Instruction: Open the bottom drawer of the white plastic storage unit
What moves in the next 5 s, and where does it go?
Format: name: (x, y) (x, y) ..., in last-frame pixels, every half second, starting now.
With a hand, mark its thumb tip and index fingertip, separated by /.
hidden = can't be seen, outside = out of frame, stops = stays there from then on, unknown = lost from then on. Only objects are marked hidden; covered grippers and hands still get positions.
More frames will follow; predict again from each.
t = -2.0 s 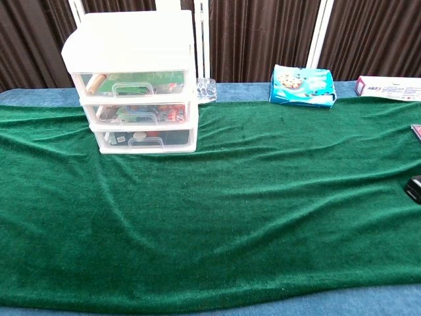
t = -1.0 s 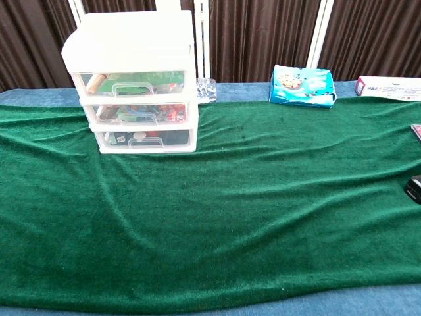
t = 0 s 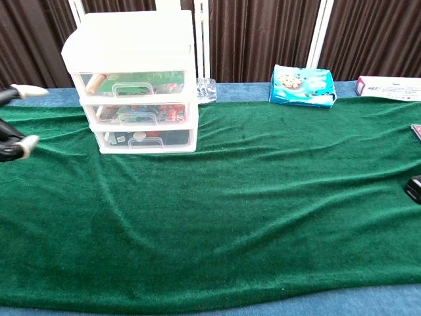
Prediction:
robot hand: (37, 138)/(47, 92) (97, 161)/(103, 126) (132, 170)/(132, 142) (141, 167)/(139, 144) (145, 167)/(143, 146) (147, 166)/(145, 145) (152, 165)/(150, 145) (158, 167)/(155, 147) (161, 166)/(159, 146) (162, 166)/(161, 147) (162, 167)/(162, 149)

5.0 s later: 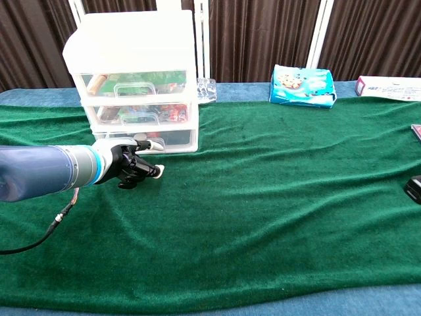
robot hand: (162, 167)/(162, 149) (160, 169)/(164, 152) (156, 169)/(158, 150) (158, 166)/(158, 150) (160, 165)/(160, 150) (165, 165)/(164, 150) (166, 172)/(167, 156) (156, 172)/(164, 158) (142, 175)/(152, 153) (124, 163)/(136, 132) (127, 161)/(138, 134)

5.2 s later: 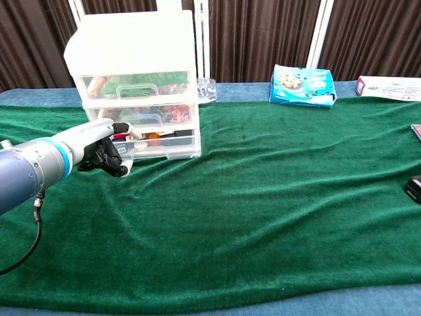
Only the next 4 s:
clear plastic drawer with markers: (149, 133) (150, 134) (150, 140) (149, 148) (147, 156) (147, 160) stops
robot hand: (131, 161)/(141, 138) (134, 163)/(142, 143) (136, 165)/(146, 153) (134, 169)/(145, 163) (130, 177)/(143, 170) (131, 181)/(144, 175) (121, 163)/(135, 137) (109, 140)/(124, 88) outside

